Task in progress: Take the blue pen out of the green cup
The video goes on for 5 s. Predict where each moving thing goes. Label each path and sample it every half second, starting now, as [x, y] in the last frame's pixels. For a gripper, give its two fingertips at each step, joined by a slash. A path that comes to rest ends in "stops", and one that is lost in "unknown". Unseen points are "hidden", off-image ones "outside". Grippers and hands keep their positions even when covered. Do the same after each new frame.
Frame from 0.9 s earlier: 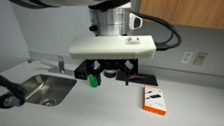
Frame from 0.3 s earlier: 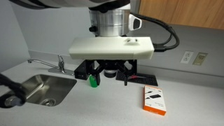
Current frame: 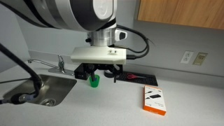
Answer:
blue pen: [95, 80] [95, 80] [95, 80] [95, 80] [95, 80] [95, 80] [97, 79] [97, 77] [95, 69] [84, 74] [85, 85]
green cup: [94, 81] [94, 81] [94, 81] [94, 81] [94, 81] [95, 80] [97, 80] [99, 80] stops
gripper: [116, 81]/[96, 80] [107, 84]/[92, 83] [108, 82]/[93, 82] [102, 82]/[88, 81] [101, 81]/[88, 80] [100, 80]/[90, 79] [98, 79]/[94, 79] [97, 76]/[95, 76] [97, 67]/[95, 66] [85, 72]/[82, 72] [86, 85]/[84, 85]

